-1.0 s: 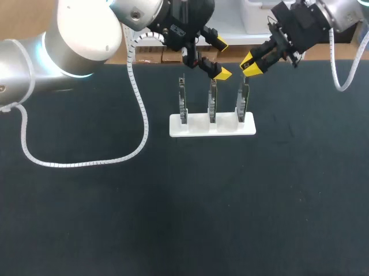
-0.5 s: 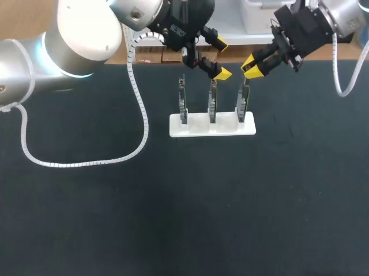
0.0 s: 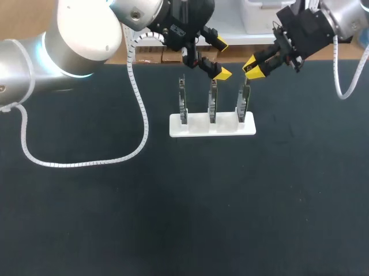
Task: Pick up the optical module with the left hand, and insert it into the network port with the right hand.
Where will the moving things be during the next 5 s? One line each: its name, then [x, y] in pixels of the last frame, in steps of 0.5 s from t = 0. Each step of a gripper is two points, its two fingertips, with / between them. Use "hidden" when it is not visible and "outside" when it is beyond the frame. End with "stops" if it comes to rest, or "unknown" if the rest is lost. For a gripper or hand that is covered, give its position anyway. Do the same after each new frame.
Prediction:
robot's right gripper: [247, 75]/[245, 71] [245, 75]/[243, 71] [243, 75]/[240, 70] [248, 76]/[239, 52] [247, 68]/[243, 57] [245, 66]/[245, 66] [245, 70]/[245, 69] [245, 66]/[245, 66] [244, 72]/[244, 72] [244, 75]/[244, 75] [244, 77]/[244, 77]

